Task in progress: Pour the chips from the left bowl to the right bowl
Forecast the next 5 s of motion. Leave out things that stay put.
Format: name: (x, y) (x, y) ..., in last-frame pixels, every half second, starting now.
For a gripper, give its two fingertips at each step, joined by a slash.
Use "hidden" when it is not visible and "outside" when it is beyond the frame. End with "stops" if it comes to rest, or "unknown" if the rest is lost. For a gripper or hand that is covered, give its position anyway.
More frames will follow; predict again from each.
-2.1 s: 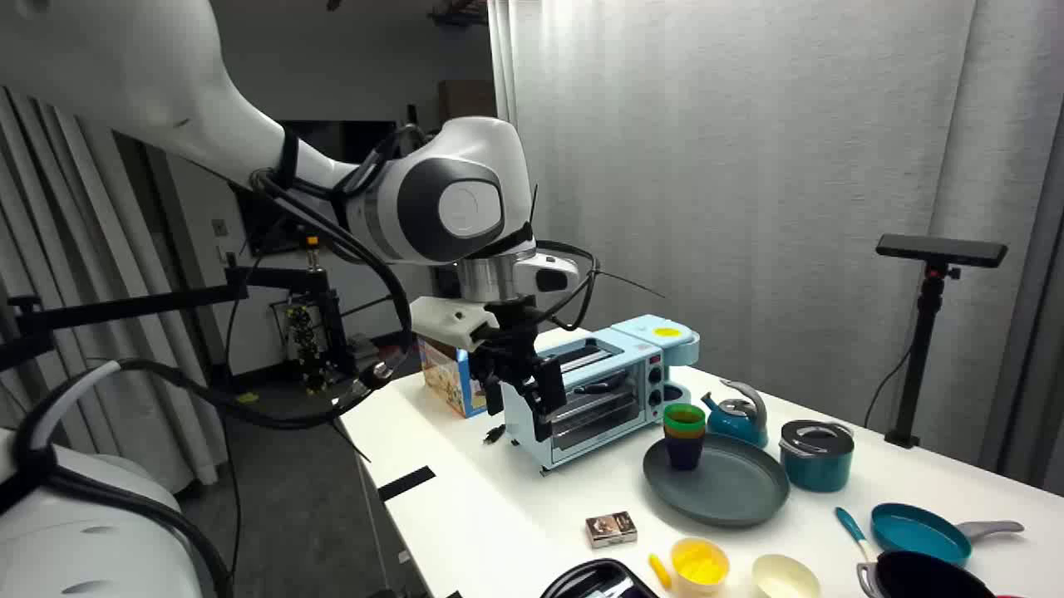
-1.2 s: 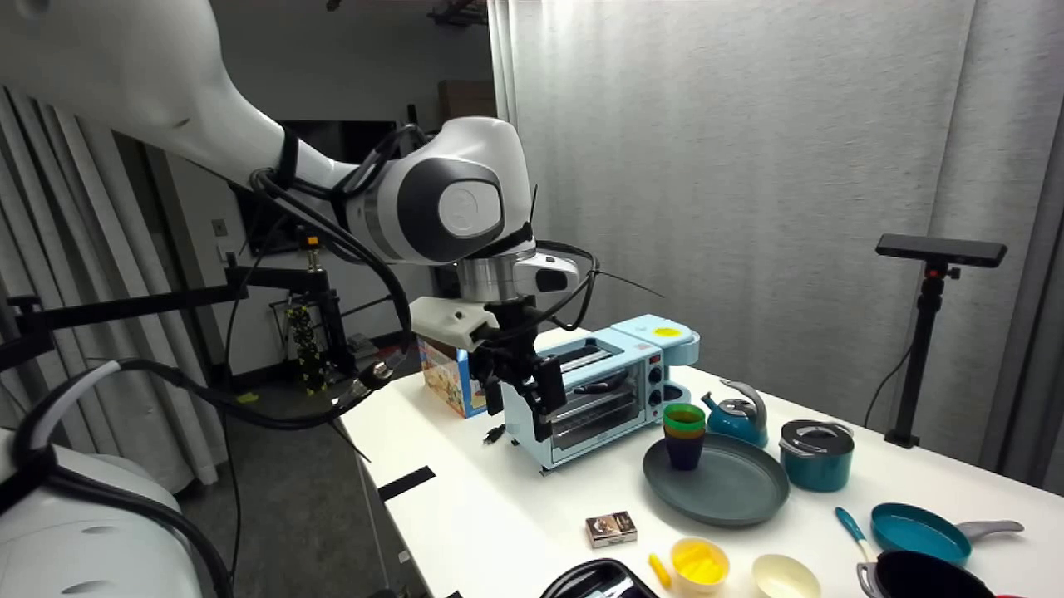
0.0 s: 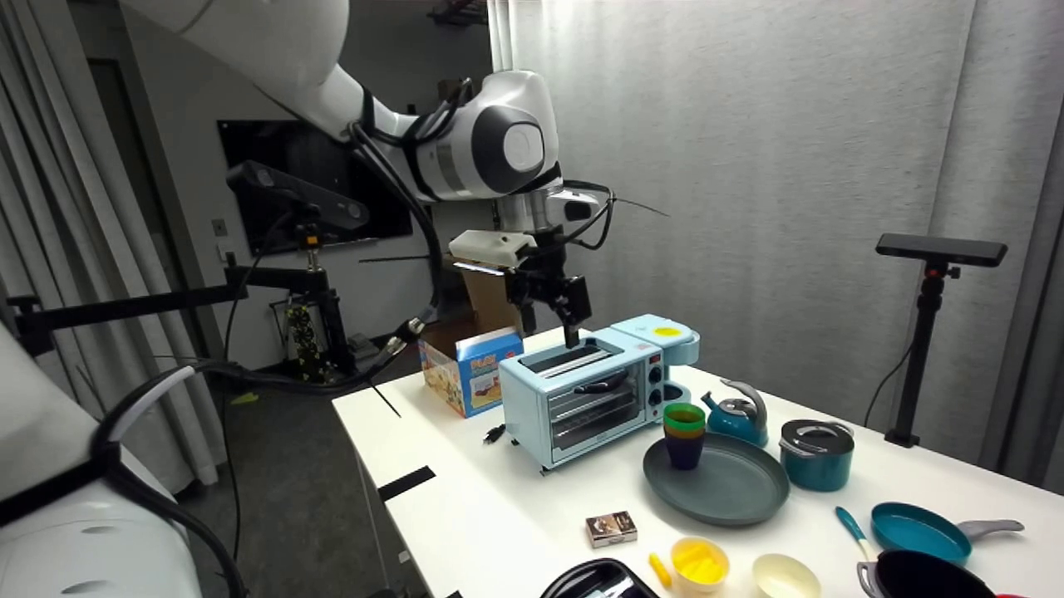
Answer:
gripper: (574, 345)/(534, 332) (596, 333)/(560, 321) (599, 333)/(563, 322) (638, 378)/(600, 362) (651, 438)/(614, 414) (662, 489)/(627, 458) (665, 494)/(630, 461) (666, 506)/(629, 473) (675, 532)/(638, 494) (686, 545)/(649, 503) (685, 545)/(650, 503)

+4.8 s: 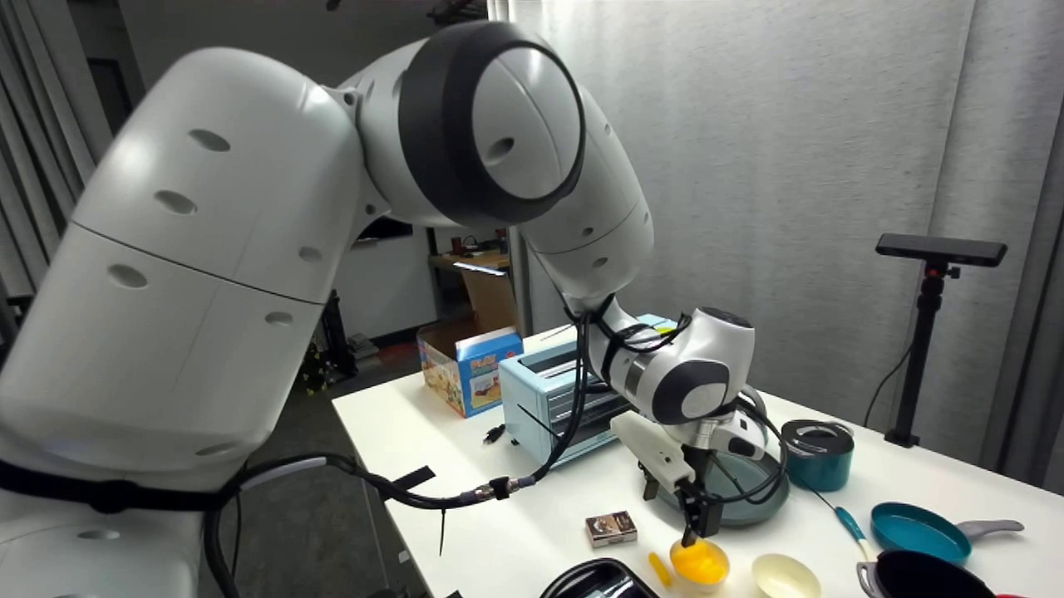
small cream bowl: (700, 566) (700, 566) (703, 570) (713, 574) (710, 571) (707, 568) (705, 565) (714, 556) (719, 548) (737, 522) (755, 497)
yellow chips: (702, 566) (702, 566) (707, 570) (716, 576) (714, 571) (711, 566) (708, 561) (717, 559) (721, 551) (738, 526) (756, 500)
gripper: (687, 544)/(651, 501) (681, 551)/(647, 508) (685, 564)/(650, 520) (697, 570)/(659, 527) (703, 564)/(662, 524) (700, 564)/(668, 534) (690, 557)/(683, 550) (696, 544)/(695, 542) (695, 535)/(694, 534) (696, 504)/(694, 502) (735, 486)/(733, 484)

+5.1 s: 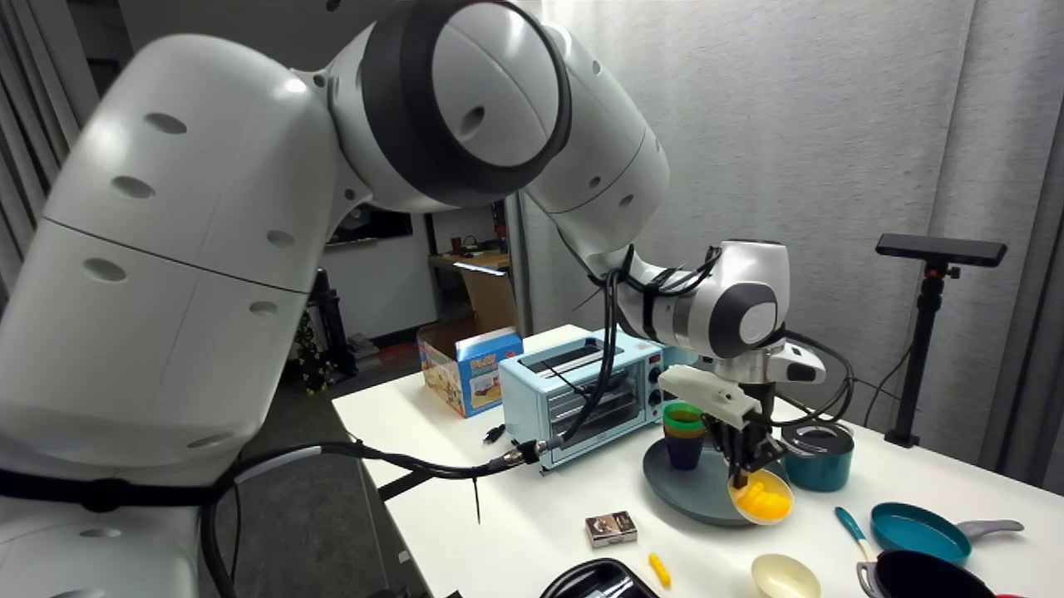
gripper: (740, 486)/(738, 485) (745, 498)/(742, 496) (753, 498)/(751, 496) (745, 483)/(744, 481) (748, 477)/(746, 474) (744, 479)/(743, 477) (749, 474)/(748, 471) stops

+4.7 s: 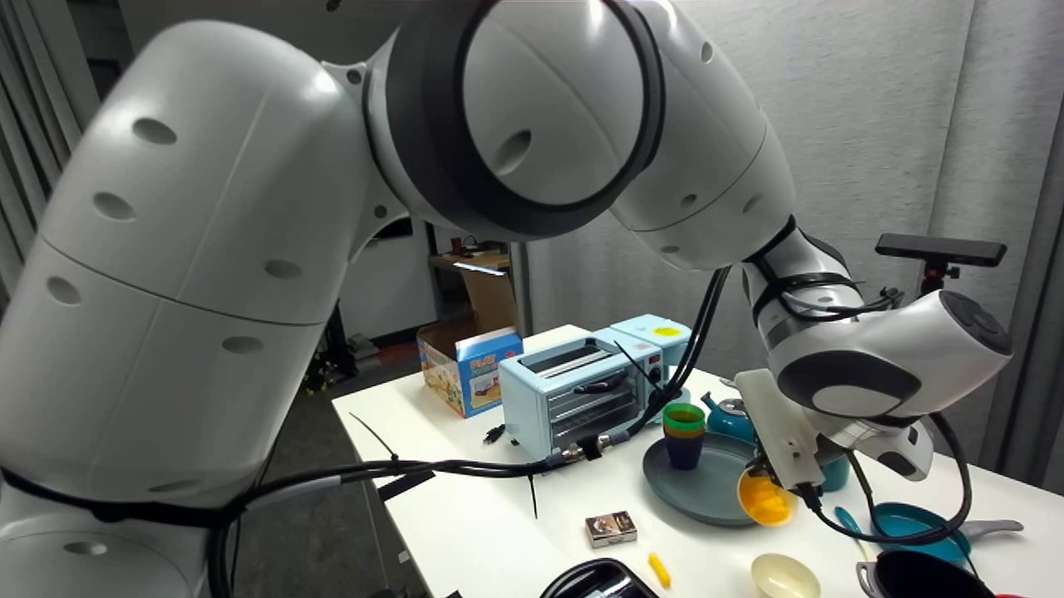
small cream bowl: (766, 497) (773, 500) (776, 508) (779, 512) (782, 513) (786, 513) (783, 511) (779, 508) (774, 504) (770, 499) (766, 489)
yellow chips: (766, 500) (773, 505) (776, 514) (779, 519) (783, 519) (787, 520) (786, 519) (782, 519) (785, 562) (786, 581) (786, 581)
gripper: (755, 477)/(754, 475) (762, 476)/(761, 473) (771, 487)/(770, 485) (763, 497)/(763, 495) (771, 505)/(771, 502) (784, 494)/(784, 491) (776, 486)/(776, 483) (778, 488)/(778, 485) (767, 481)/(767, 478) (766, 480)/(765, 478) (763, 459)/(763, 457)

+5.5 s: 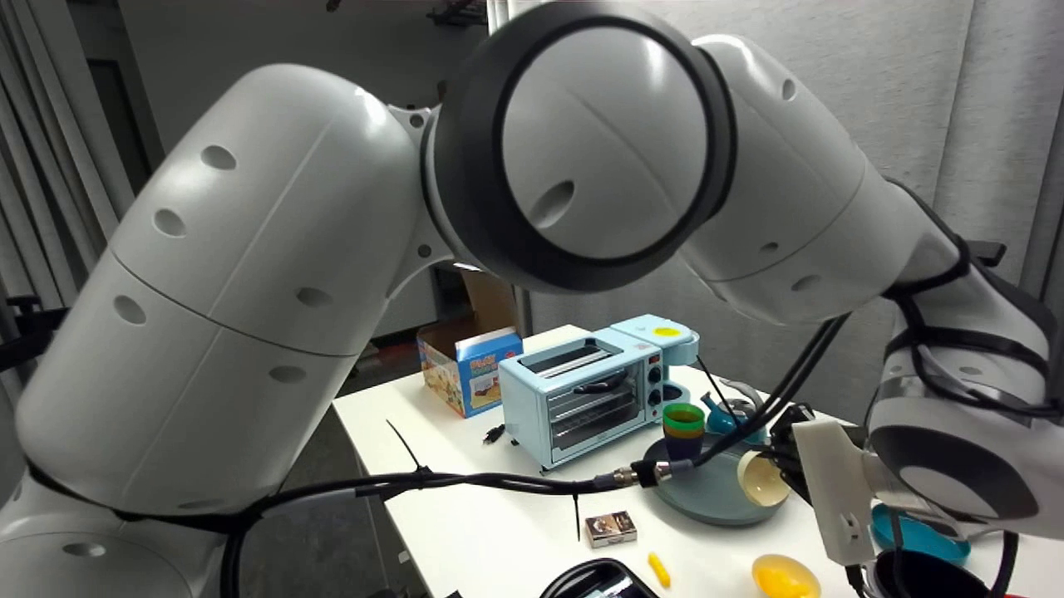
small cream bowl: (763, 478) (746, 497) (729, 516) (712, 533) (695, 542) (692, 552) (697, 563) stops
gripper: (756, 457)/(755, 455) (733, 449)/(731, 447) (708, 483)/(706, 481) (693, 520)/(691, 518) (675, 527)/(673, 525) (667, 536)/(665, 535) (676, 547)/(674, 545) (689, 555)/(666, 536) (714, 547)/(666, 510) (745, 507)/(694, 473) (755, 488)/(703, 455)

